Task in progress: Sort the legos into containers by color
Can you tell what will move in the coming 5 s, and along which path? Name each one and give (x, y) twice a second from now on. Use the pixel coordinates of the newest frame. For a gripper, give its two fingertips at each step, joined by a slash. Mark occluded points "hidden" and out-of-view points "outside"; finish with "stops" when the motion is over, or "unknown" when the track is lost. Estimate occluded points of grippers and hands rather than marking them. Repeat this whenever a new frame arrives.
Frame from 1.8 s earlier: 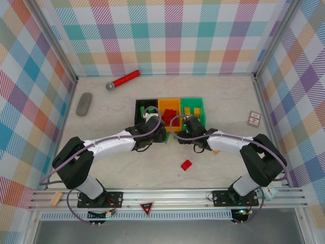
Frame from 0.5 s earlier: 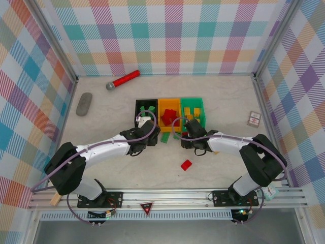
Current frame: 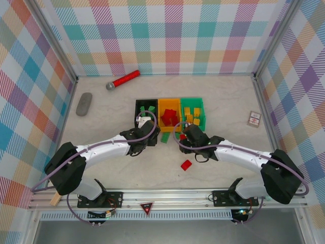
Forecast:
red lego brick: (183, 137) (178, 126) (175, 122) (175, 122) (174, 122) (174, 122) (174, 122) (174, 122) hidden hidden (174, 122)
robot's left gripper: (142, 135)/(153, 136) (140, 138)/(151, 138) (140, 138)/(151, 138) (141, 141)/(152, 141) (156, 144)/(168, 146) (172, 158)/(182, 164) (181, 162)/(189, 170) (184, 163)/(188, 168) (179, 156)/(184, 159) (168, 130)/(173, 131) (163, 104)/(168, 104)
robot's right gripper: (182, 145)/(187, 144) (177, 134)/(183, 133) (165, 110)/(175, 109) (169, 115)/(181, 113) (180, 129)/(193, 126) (184, 129)/(196, 127) (188, 127)/(200, 128) stops

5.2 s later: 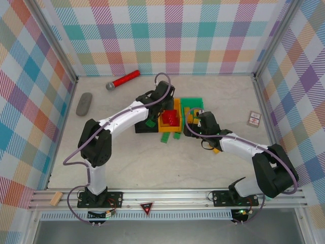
robot's left gripper: (165, 102)/(170, 102) (162, 104)/(171, 105) (156, 113)/(165, 114) (149, 124)/(158, 125) (145, 129)/(153, 130) (143, 131)/(152, 132) stops
robot's right gripper: (186, 128)/(198, 129) (185, 129)/(197, 130) (185, 129)/(197, 129) (192, 125)/(204, 127) (208, 139)/(221, 144) (206, 145)/(219, 153) (196, 145)/(208, 151) (201, 140)/(214, 144) (203, 145)/(211, 147) (202, 143)/(207, 143) (197, 120)/(202, 121)

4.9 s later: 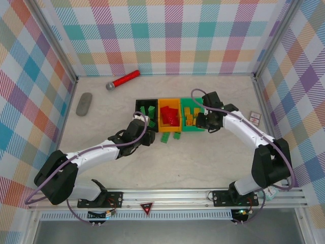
robot's left gripper: (144, 132)/(152, 134) (144, 132)/(153, 133) (149, 134)/(157, 136) (153, 136)/(161, 138) (159, 139)/(168, 142) (163, 140)/(169, 143) (160, 147)/(166, 150) (158, 141)/(168, 145) (158, 145)/(165, 148) (159, 145)/(164, 147) (157, 133)/(162, 134)
robot's right gripper: (199, 125)/(204, 125) (188, 107)/(195, 107) (187, 116)/(198, 116) (194, 126)/(206, 125) (197, 132)/(209, 132) stops

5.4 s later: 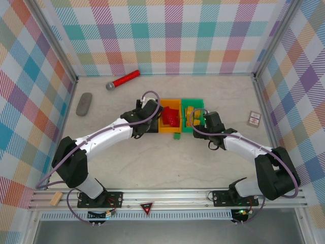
robot's left gripper: (146, 117)/(150, 118) (143, 113)/(147, 113) (141, 112)/(150, 113) (136, 124)/(145, 125) (135, 127)/(144, 128) (136, 129)/(145, 130) (137, 129)/(146, 130) (137, 130)/(146, 130) (137, 130)/(146, 130) (132, 128)/(141, 128) (126, 129)/(135, 128)
robot's right gripper: (197, 130)/(209, 130) (197, 130)/(209, 130) (196, 130)/(209, 130) (196, 130)/(209, 130) (197, 130)/(209, 130) (188, 136)/(200, 136) (176, 137)/(188, 137) (172, 136)/(183, 135) (175, 137)/(181, 136) (175, 134)/(180, 134) (162, 119)/(168, 118)

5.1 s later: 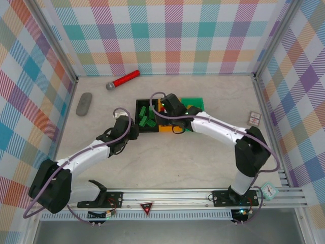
robot's left gripper: (125, 129)/(134, 128) (125, 129)/(133, 128) (125, 130)/(134, 129) (125, 130)/(134, 129) (120, 128)/(129, 127) (106, 127)/(116, 124) (86, 132)/(103, 122) (81, 136)/(97, 126) (94, 127)/(111, 122) (101, 120)/(118, 117) (102, 120)/(119, 118)
robot's right gripper: (159, 118)/(165, 118) (147, 114)/(153, 113) (146, 114)/(154, 113) (154, 123)/(163, 120) (178, 130)/(188, 128) (205, 122)/(220, 124) (226, 120)/(245, 125) (221, 120)/(239, 122) (214, 117)/(232, 117) stops

